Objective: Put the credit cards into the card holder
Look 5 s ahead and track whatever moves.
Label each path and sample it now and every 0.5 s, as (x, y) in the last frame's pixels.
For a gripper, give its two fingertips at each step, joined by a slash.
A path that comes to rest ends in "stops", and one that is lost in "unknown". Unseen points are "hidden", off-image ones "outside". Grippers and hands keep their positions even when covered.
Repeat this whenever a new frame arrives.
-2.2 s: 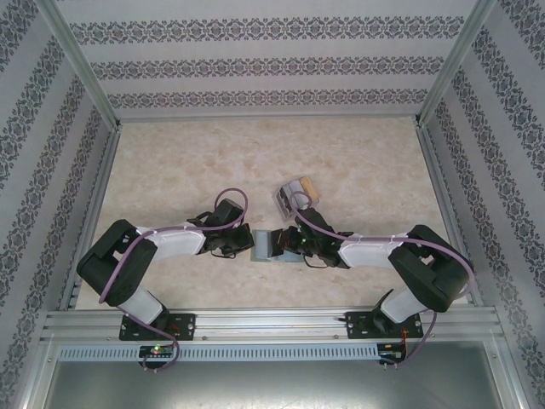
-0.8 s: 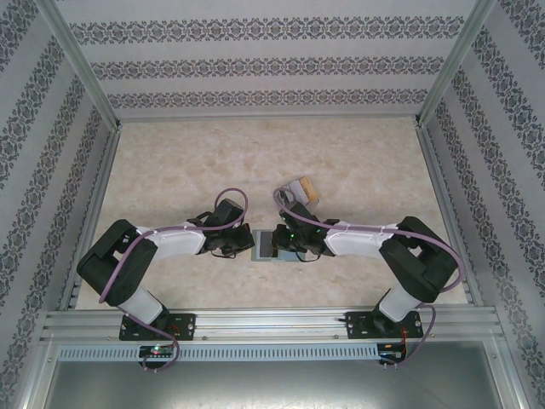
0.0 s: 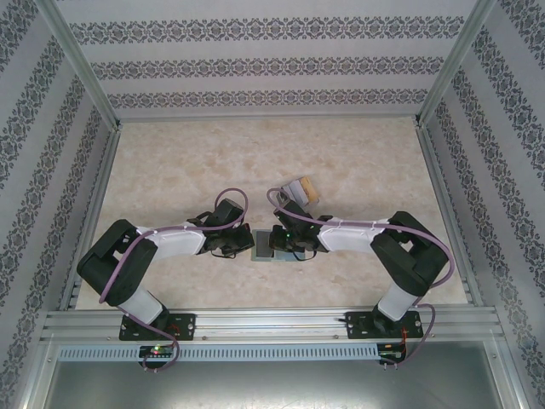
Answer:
robot's left gripper: (252, 245)/(252, 245) (252, 245)/(252, 245) (252, 244)/(252, 244) (252, 244)/(252, 244) (240, 241)/(247, 239) (228, 234)/(242, 230) (235, 217)/(251, 209) (247, 208)/(263, 198) stops
robot's right gripper: (273, 243)/(275, 244) (287, 245)/(291, 245) (287, 234)/(292, 234) (288, 243)/(293, 243) (295, 218)/(305, 219) (312, 188)/(329, 191) (317, 178)/(327, 178) (296, 184)/(305, 182) (296, 192)/(306, 189) stops

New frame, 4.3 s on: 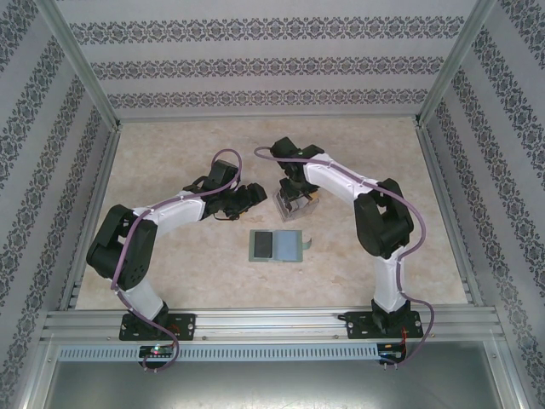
white card with black stripe: (290, 199) (291, 199) (291, 199) (294, 200) (298, 200) (295, 203) (291, 206) (283, 207) (273, 207) stops
clear rack of cards: (297, 199) (298, 199) (298, 199) (302, 198) (306, 196) stops
robot's left gripper: (247, 209)/(264, 199) (247, 209)/(264, 199) (248, 209)/(264, 199) (248, 209)/(264, 199) (246, 213)/(263, 202) (244, 211)/(260, 200) (248, 212)/(261, 199) (255, 212)/(264, 199) (260, 213)/(267, 202) (264, 212)/(270, 202) (266, 206)/(268, 202)
robot's right gripper: (296, 194)/(307, 190) (297, 192)/(308, 187) (300, 190)/(307, 187) (302, 189)/(306, 187) (304, 186)/(304, 186) (303, 188)/(303, 188) (295, 202)/(295, 202) (286, 211)/(286, 212) (278, 210)/(278, 211) (273, 207)/(273, 207) (275, 208)/(275, 208)

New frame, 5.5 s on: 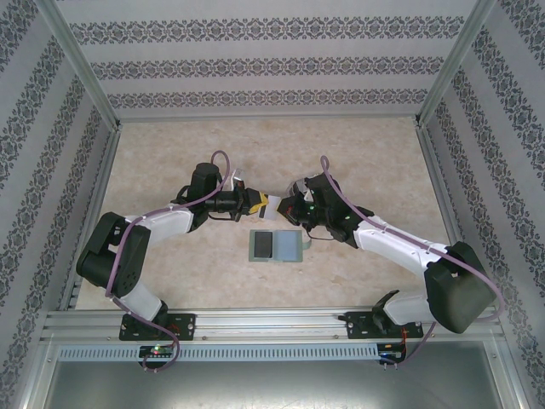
white card with black stripe: (270, 207) (269, 207) (269, 207) (270, 207) (271, 209) (266, 222) (264, 235) (265, 239) (266, 241) (269, 242) (272, 242)
robot's left gripper: (267, 202)/(267, 202) (266, 204)/(268, 201) (265, 206)/(268, 200) (265, 204)/(267, 202) (264, 208)/(265, 206) (259, 212)/(259, 212) (258, 232)/(259, 232) (260, 235)/(260, 235) (262, 237)/(262, 237) (264, 236)/(264, 236) (266, 238)/(266, 238)
robot's right gripper: (277, 210)/(277, 210) (276, 208)/(276, 208) (275, 207)/(275, 207) (276, 208)/(276, 208) (277, 209)/(277, 209) (280, 215)/(287, 221) (293, 236)/(298, 238) (299, 242)/(305, 244) (300, 245)/(305, 246) stops

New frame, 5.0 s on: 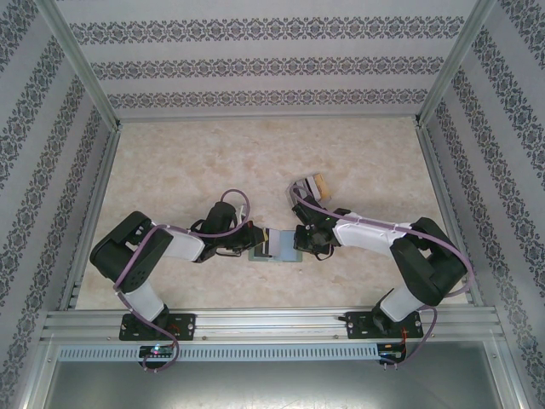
white card with black stripe: (272, 242) (273, 244) (274, 244) (278, 244) (282, 245) (284, 246) (283, 246) stops
robot's left gripper: (266, 238)/(266, 238) (266, 241)/(266, 241) (267, 242)/(267, 242) (265, 243)/(265, 243) (271, 242)/(271, 242) (276, 242)/(279, 241) (272, 244)/(277, 242) (277, 244)/(286, 241) (267, 242)/(283, 239) (261, 218)/(279, 212) (282, 202)/(296, 195)
robot's right gripper: (299, 246)/(304, 248) (299, 246)/(304, 247) (299, 246)/(304, 247) (298, 246)/(303, 247) (298, 246)/(303, 247) (298, 246)/(303, 247) (295, 246)/(300, 247) (295, 246)/(300, 247) (298, 229)/(306, 231) (324, 189)/(334, 192) (326, 183)/(336, 186)

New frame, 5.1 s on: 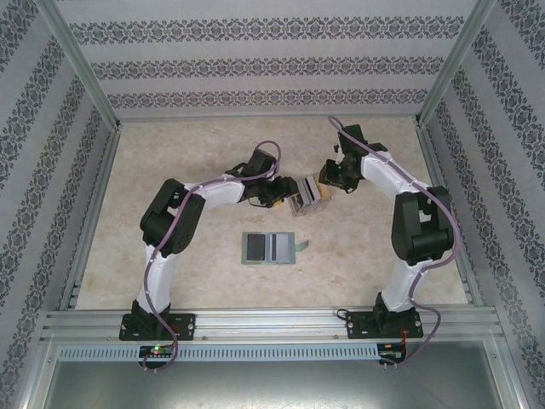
robot's right gripper: (323, 182)/(332, 185) (320, 183)/(325, 185) (317, 180)/(322, 182) (309, 182)/(316, 184) stops

